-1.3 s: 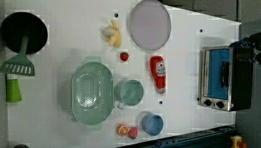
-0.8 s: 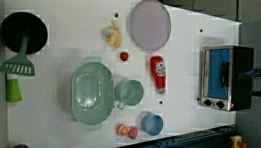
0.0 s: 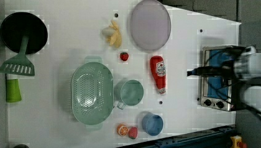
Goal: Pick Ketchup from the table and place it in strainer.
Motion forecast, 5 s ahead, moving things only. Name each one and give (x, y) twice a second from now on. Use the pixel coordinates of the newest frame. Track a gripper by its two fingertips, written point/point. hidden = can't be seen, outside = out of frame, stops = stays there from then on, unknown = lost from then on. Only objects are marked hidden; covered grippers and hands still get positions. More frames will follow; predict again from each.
red ketchup bottle: (158, 74) (158, 74) (158, 74) (158, 73) (158, 72) (154, 74) (150, 77) (139, 82) (107, 92) (93, 93) (92, 92)
black robot gripper: (188, 74)/(195, 72) (171, 72)/(178, 72) (160, 76)/(166, 76) (152, 76)/(158, 76) (153, 76)/(157, 75) (148, 79)/(153, 79) (143, 83)/(149, 83) (130, 89)/(137, 90) (97, 97)/(104, 97) (89, 94)/(99, 94) (105, 81)/(115, 82)

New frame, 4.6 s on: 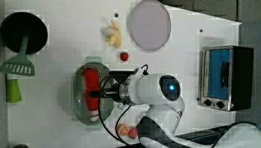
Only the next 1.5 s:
black robot gripper: (89, 94)/(98, 94) (109, 78)/(120, 80) (183, 52)/(199, 67) (239, 48)/(241, 72)

